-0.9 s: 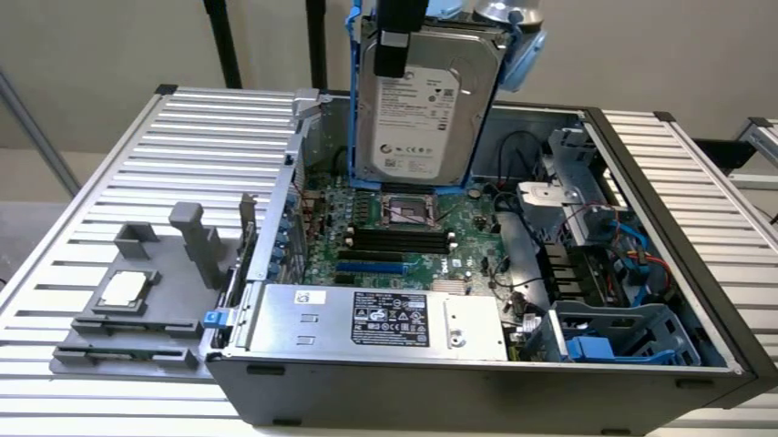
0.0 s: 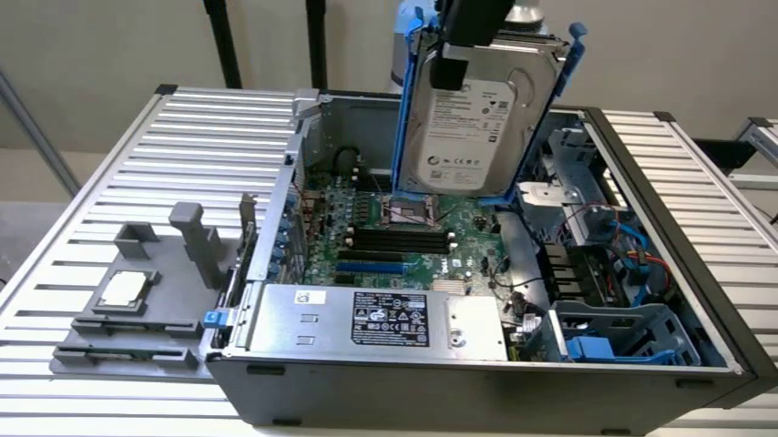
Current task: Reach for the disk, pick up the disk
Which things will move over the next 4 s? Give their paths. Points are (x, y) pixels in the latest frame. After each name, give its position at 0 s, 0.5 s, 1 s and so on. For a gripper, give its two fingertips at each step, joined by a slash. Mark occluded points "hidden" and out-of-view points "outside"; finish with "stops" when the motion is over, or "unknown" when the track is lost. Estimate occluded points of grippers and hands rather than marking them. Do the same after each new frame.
hard disk in blue caddy: (479, 115) (510, 119) (542, 123) (573, 128) (605, 133) (639, 138) (674, 146) (697, 157) (715, 171)
robot gripper: (445, 89)/(444, 75) (479, 95)/(476, 81) (513, 101)/(509, 86) (548, 107)/(541, 92) (582, 114)/(574, 98) (619, 121)/(610, 106) (654, 129)/(645, 114) (681, 143)/(671, 127) (705, 159)/(694, 142)

